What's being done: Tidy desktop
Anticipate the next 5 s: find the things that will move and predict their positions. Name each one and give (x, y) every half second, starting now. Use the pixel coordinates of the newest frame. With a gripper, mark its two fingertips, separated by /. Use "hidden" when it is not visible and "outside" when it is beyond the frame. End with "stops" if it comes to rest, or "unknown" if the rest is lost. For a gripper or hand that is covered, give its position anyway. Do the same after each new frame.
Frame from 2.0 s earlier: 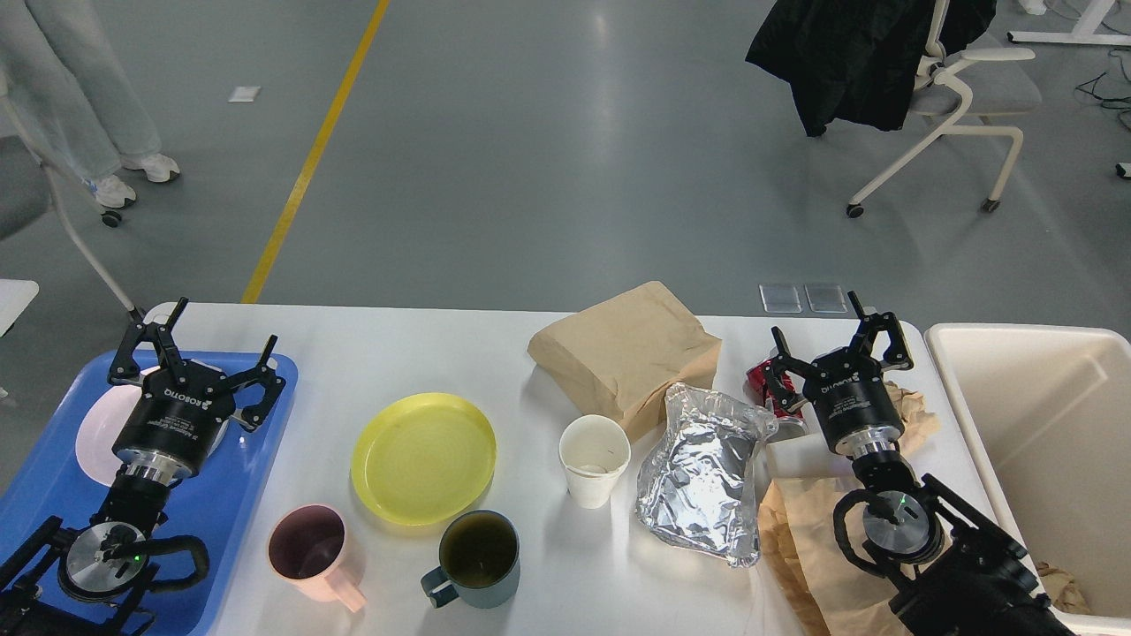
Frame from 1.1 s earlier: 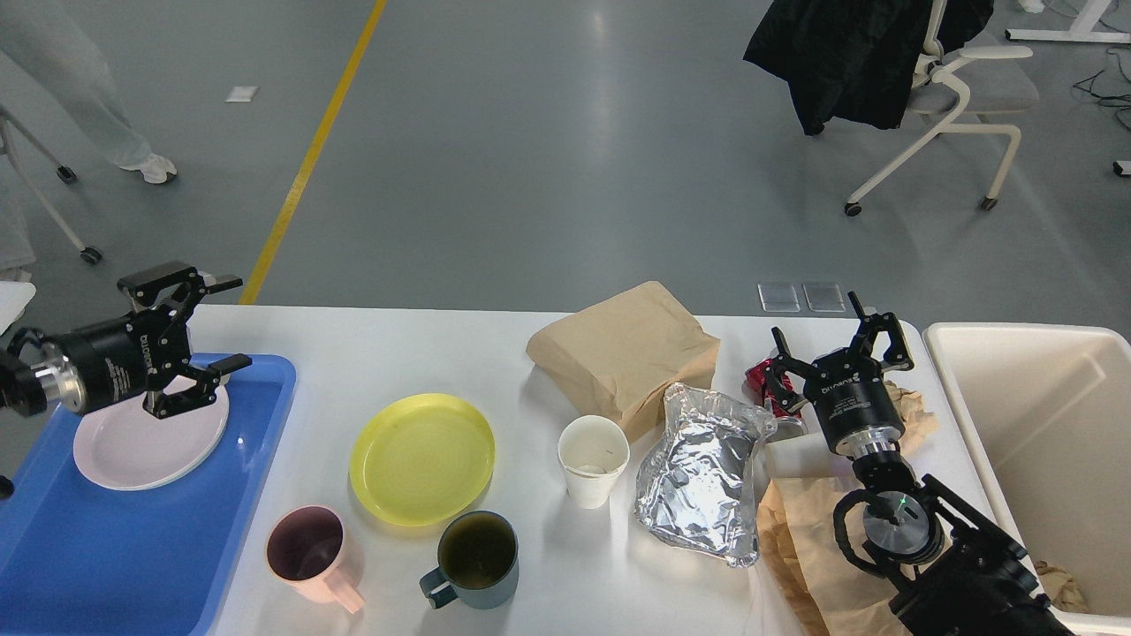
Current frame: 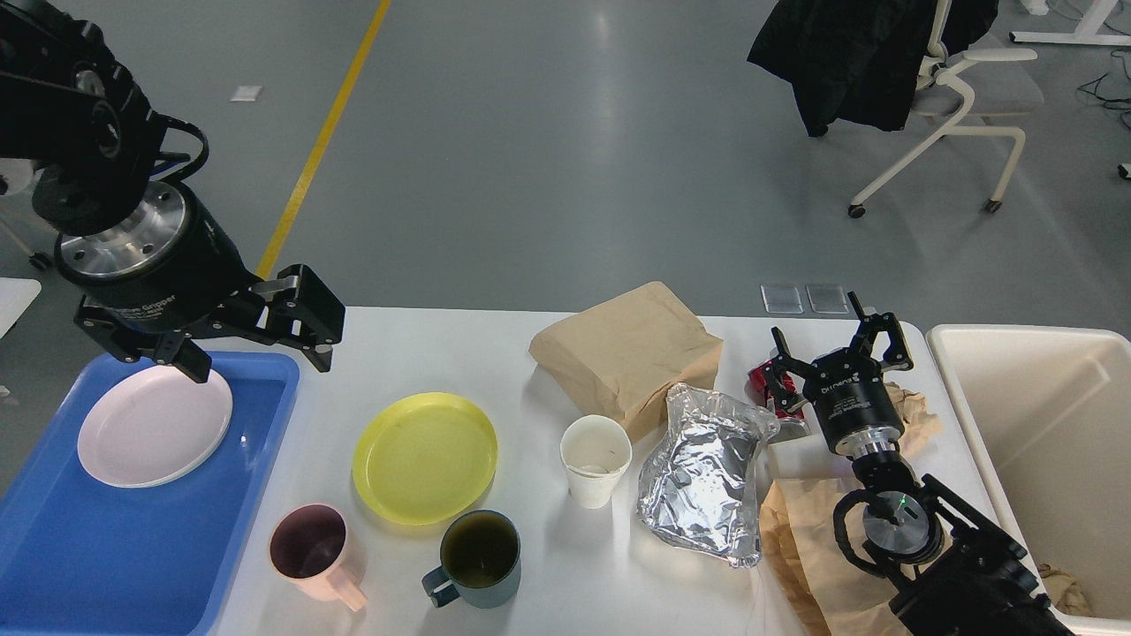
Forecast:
pink mug: (315, 555) (315, 555) (315, 555) (315, 555) (315, 559) (287, 546) (194, 466) (76, 455) (13, 519) (22, 542) (28, 531)
robot's left gripper: (329, 358)/(220, 368) (309, 406)/(208, 432) (288, 510)/(204, 533) (296, 539)/(239, 554) (293, 563)/(293, 563) (263, 552)/(263, 552) (182, 467)/(182, 467) (3, 469)/(3, 469) outside outside outside

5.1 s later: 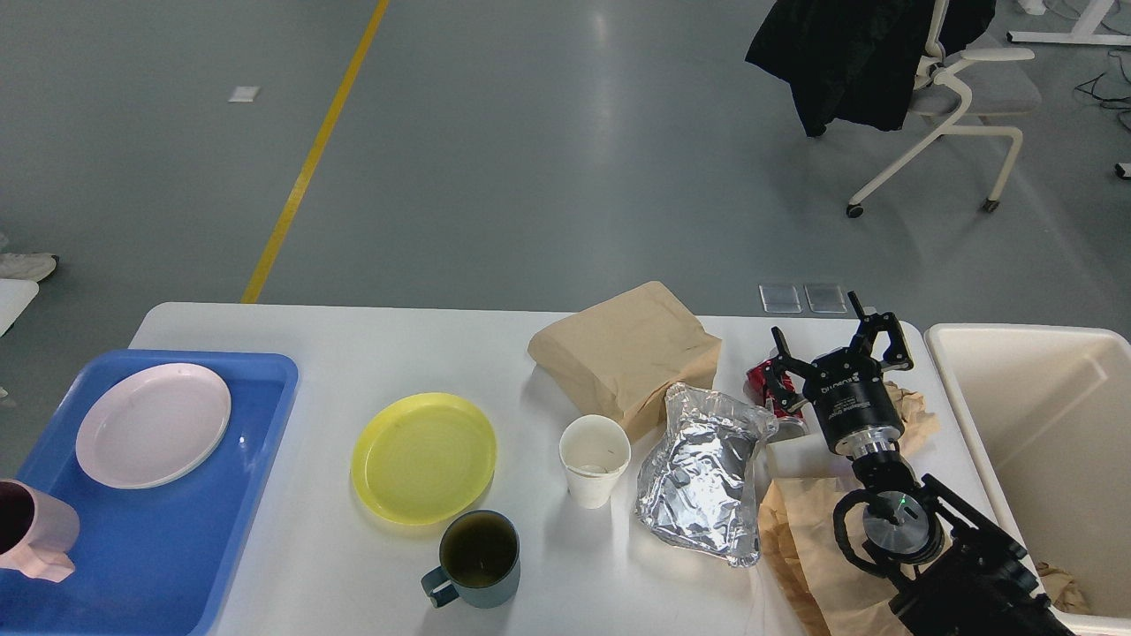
dark teal mug: (474, 560) (474, 560) (474, 560) (474, 560) (474, 560) (474, 560) (474, 560) (471, 561) (454, 562) (386, 478) (274, 395)
robot's left gripper: (0, 526)/outside (21, 521)/outside outside (231, 337)/(117, 348) (387, 361)/(273, 366) (426, 497)/(339, 503) (468, 552)/(396, 551) (451, 559)/(427, 559) (426, 560)/(426, 560) (345, 432)/(345, 432) (223, 377)/(223, 377)

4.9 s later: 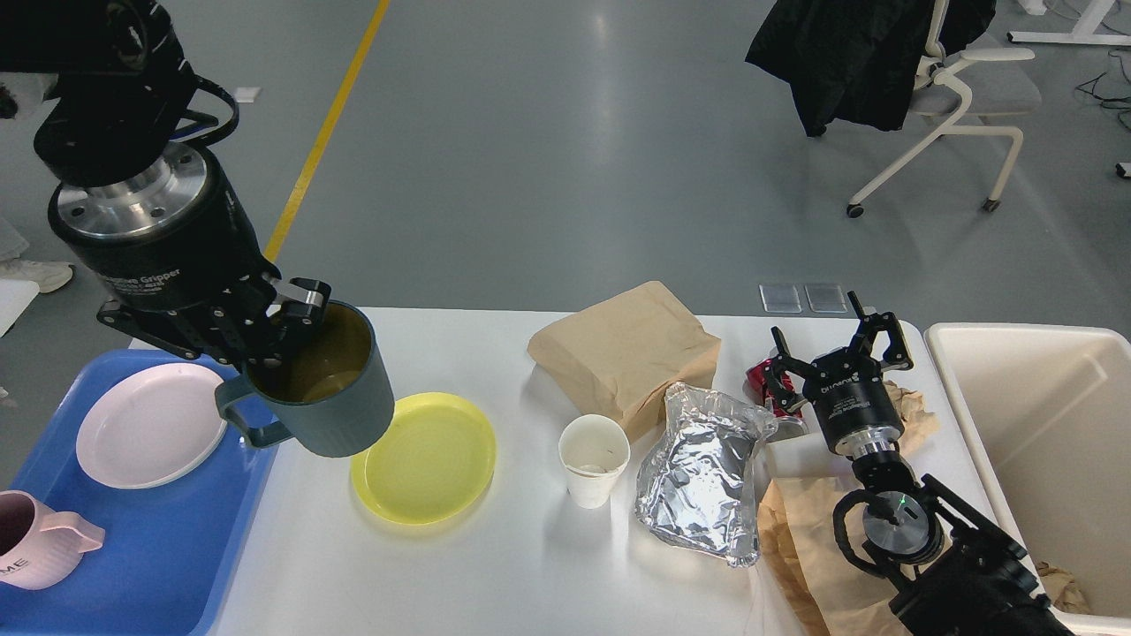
dark teal mug: (316, 382) (126, 453) (114, 531) (116, 553) (143, 558) stops
robot's left gripper: (263, 373)/(263, 373) (76, 460)/(76, 460) (69, 542)/(69, 542) (76, 562)/(76, 562) (146, 541)/(67, 574) (134, 543)/(52, 578) (136, 483)/(46, 510) (299, 353)/(196, 367) (346, 354)/(237, 375) (353, 455)/(274, 483) (377, 466)/(320, 508)

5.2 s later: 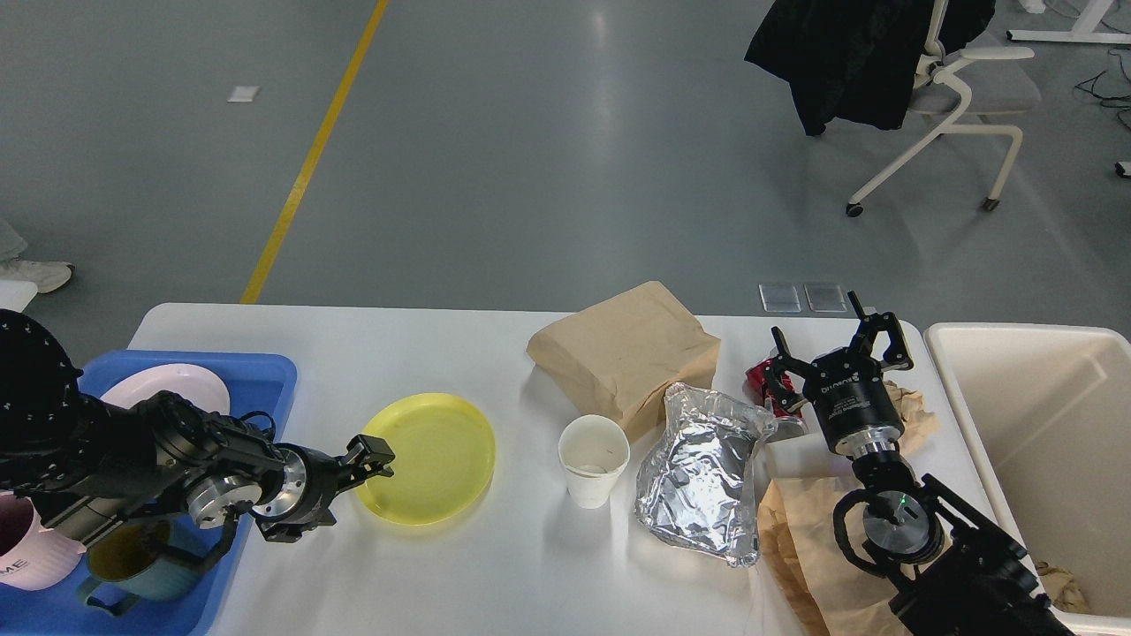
yellow plate: (424, 459) (427, 462) (432, 468) (428, 460) (362, 399) (199, 357) (90, 378) (118, 392) (127, 404) (146, 418) (154, 424)
robot's left gripper: (383, 470)/(333, 512) (378, 487)/(361, 503) (367, 508)/(367, 508) (379, 507)/(379, 507) (293, 422)/(293, 422) (84, 400)/(84, 400) (15, 427)/(15, 427) (46, 438)/(46, 438) (56, 444)/(56, 444) (94, 417)/(38, 471) (47, 319)/(17, 388)

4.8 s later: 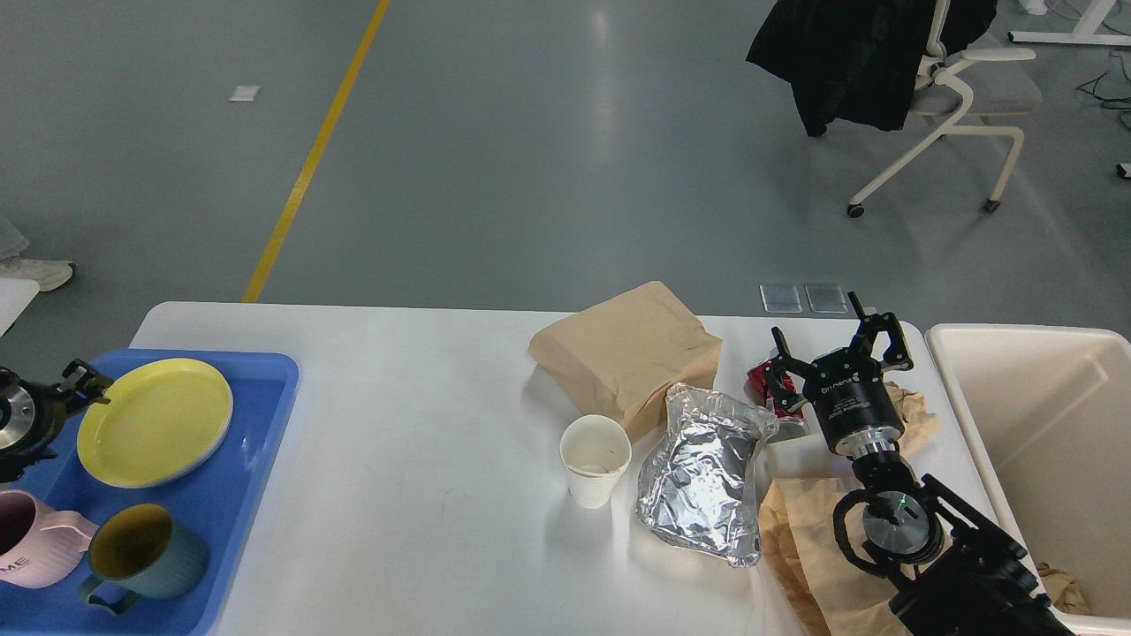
robot's left gripper: (93, 391)/(38, 449) (56, 186)/(123, 245) (198, 243)/(276, 277) (185, 273)/(264, 304) (186, 307)/(263, 339) stops
robot's right gripper: (844, 291)/(776, 324) (844, 290)/(776, 323) (844, 291)/(776, 324) (844, 290)/(775, 324) (844, 291)/(776, 324) (844, 291)/(776, 324) (844, 291)/(776, 324) (913, 249)/(837, 281) (1025, 253)/(944, 290) (902, 288)/(834, 325) (895, 258)/(828, 298)

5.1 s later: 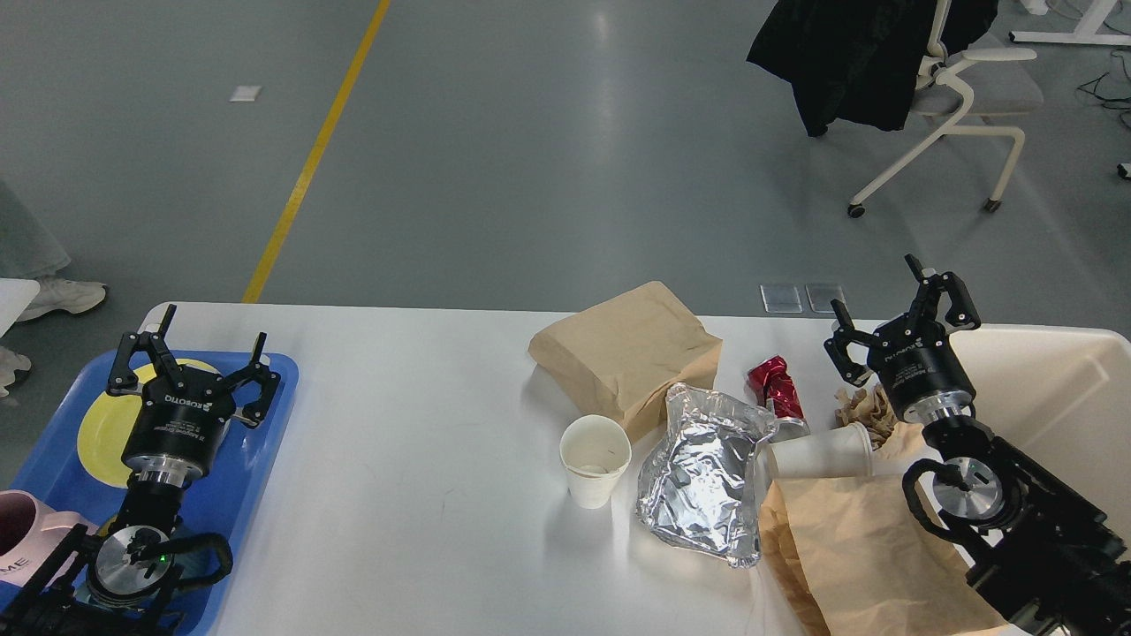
robot's right gripper: (901, 255)/(835, 296) (910, 261)/(898, 330) (844, 300)/(922, 318) (898, 360)/(1023, 342) (876, 344)/(1000, 339) (682, 308)/(759, 326) (646, 359)/(705, 385) (609, 369)/(661, 406) (639, 384)/(639, 384) (646, 382)/(646, 382) (655, 325)/(655, 325)

